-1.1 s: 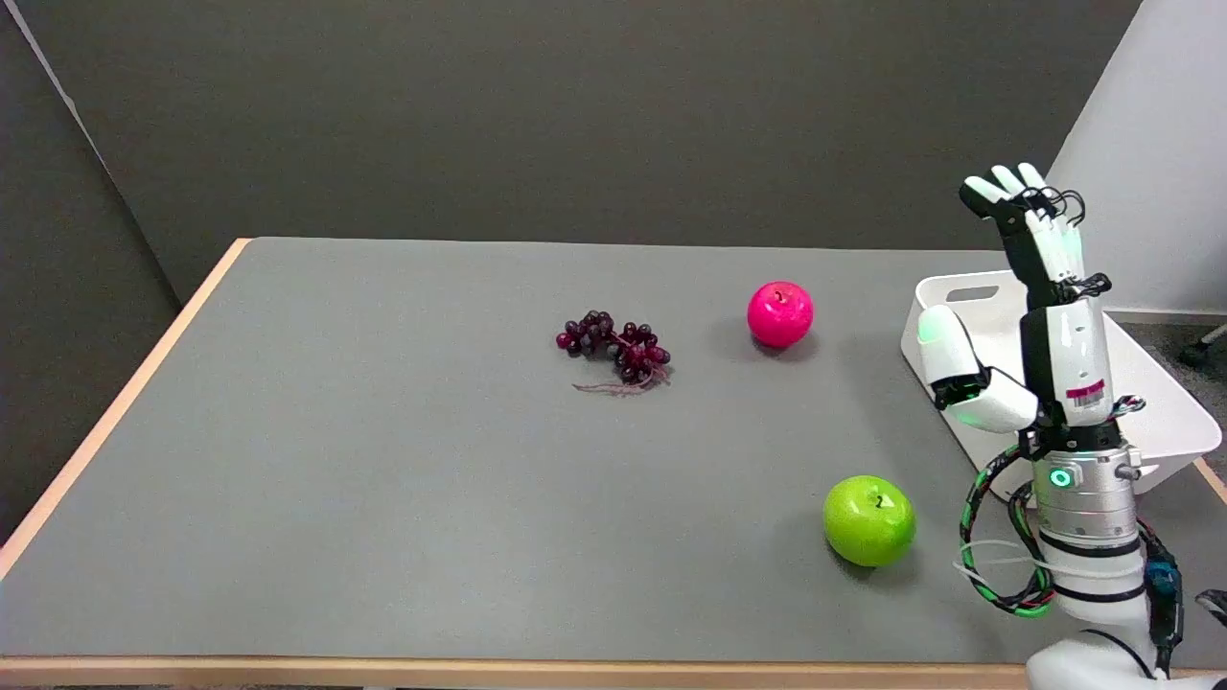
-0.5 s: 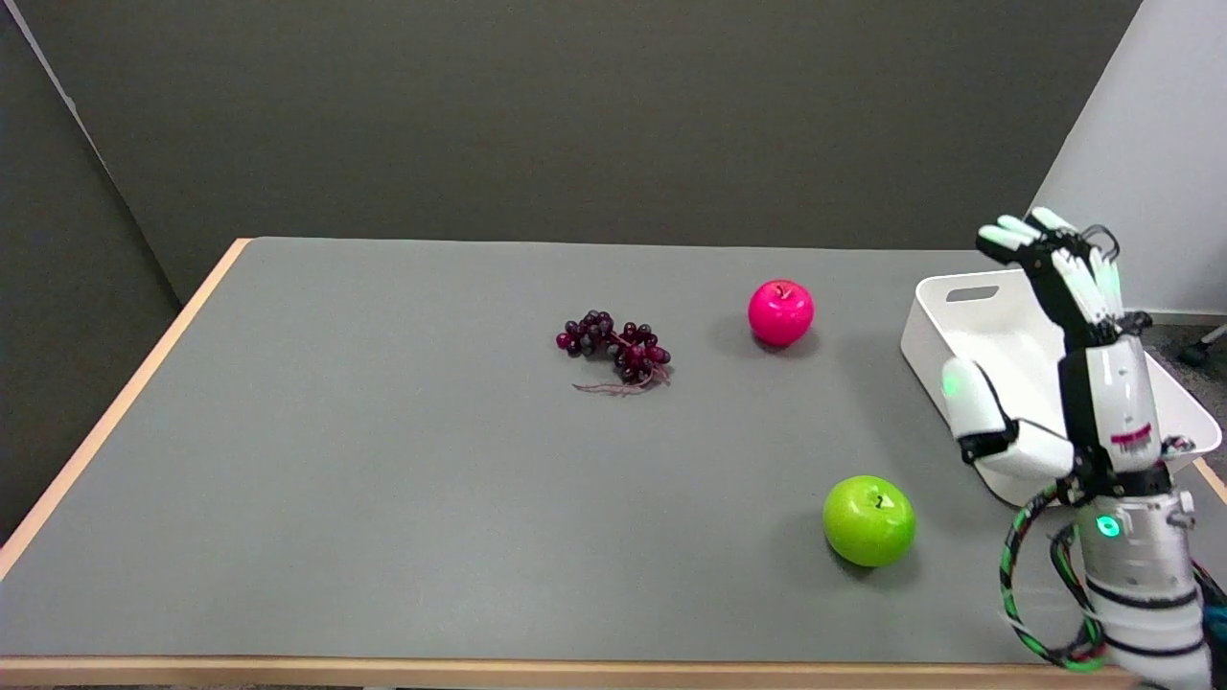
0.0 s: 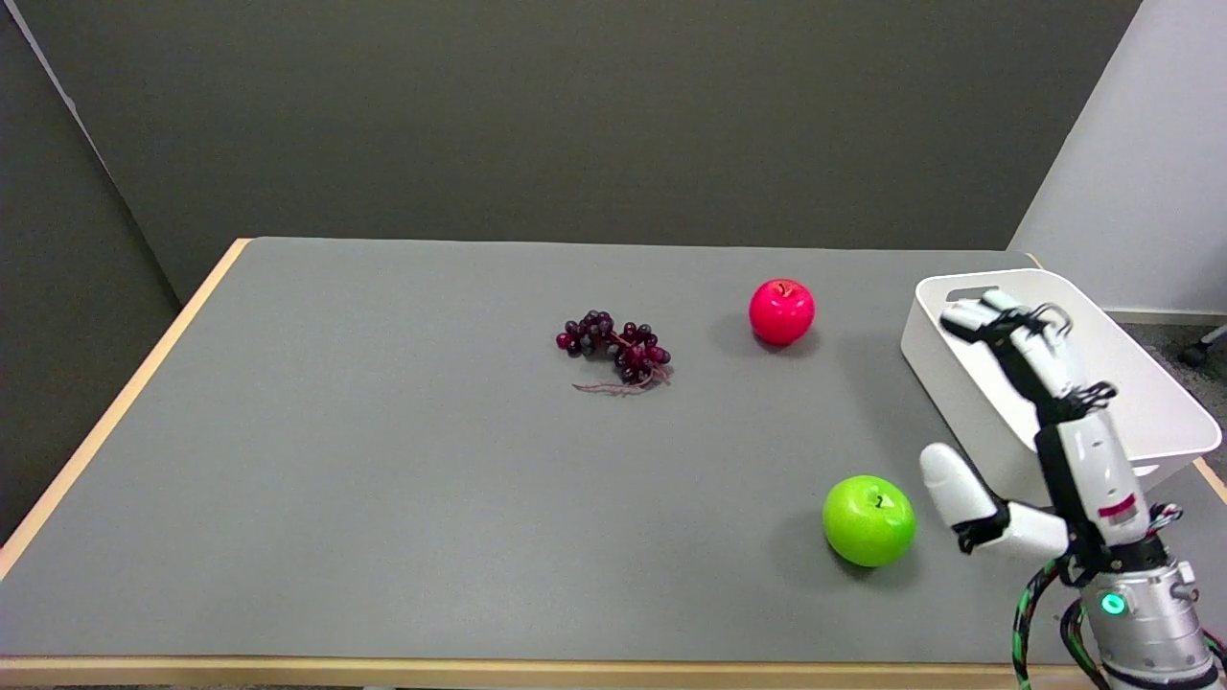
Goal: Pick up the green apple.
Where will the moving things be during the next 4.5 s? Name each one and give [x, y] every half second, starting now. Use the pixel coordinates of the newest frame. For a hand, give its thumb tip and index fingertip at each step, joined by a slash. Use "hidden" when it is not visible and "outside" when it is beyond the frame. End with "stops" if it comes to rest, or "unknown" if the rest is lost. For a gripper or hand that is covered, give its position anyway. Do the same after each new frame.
green apple: [868, 521] [868, 521] [868, 521] [868, 521] [868, 521] [868, 523] [867, 524] [867, 516] [877, 458] [903, 368]
white robot hand: [934, 452]/[947, 314] [870, 508]/[868, 383] [858, 517]/[856, 401] [846, 526]/[844, 419] [834, 535]/[832, 437] [824, 538]/[832, 451] [815, 542]/[832, 466] [808, 535]/[833, 468] [815, 473]/[845, 407] [838, 381]/[874, 310]

